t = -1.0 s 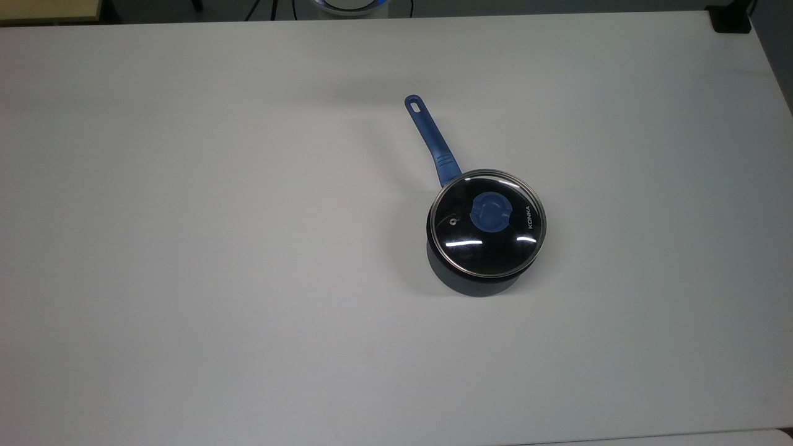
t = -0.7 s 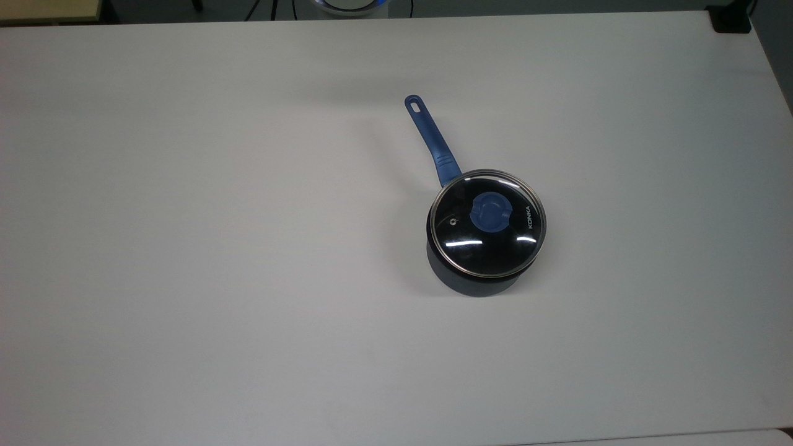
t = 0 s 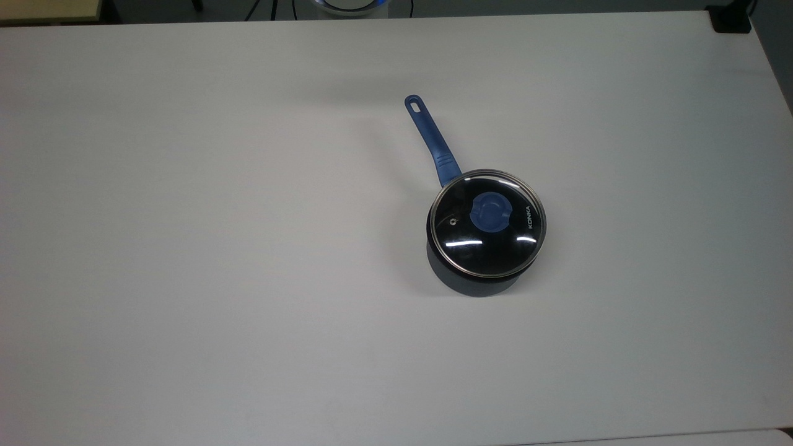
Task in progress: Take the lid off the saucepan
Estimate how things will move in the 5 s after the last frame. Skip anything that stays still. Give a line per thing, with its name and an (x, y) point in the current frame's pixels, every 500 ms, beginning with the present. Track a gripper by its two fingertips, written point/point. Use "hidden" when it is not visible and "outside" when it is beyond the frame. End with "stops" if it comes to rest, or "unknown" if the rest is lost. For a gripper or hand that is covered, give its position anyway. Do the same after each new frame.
glass lid with blue knob: (488, 223) (488, 223) (488, 223) (488, 223) (488, 225) (488, 229) (389, 160) (303, 153) (286, 167) stops
gripper: outside (230, 29)/(301, 33) (384, 132)/(447, 148) (448, 196)/(508, 213) (464, 216)/(521, 234) (468, 226)/(505, 238) (376, 155)/(414, 166) (285, 145)/(319, 152) (262, 159)/(297, 163) (234, 145)/(289, 163) (261, 16)/(326, 39)

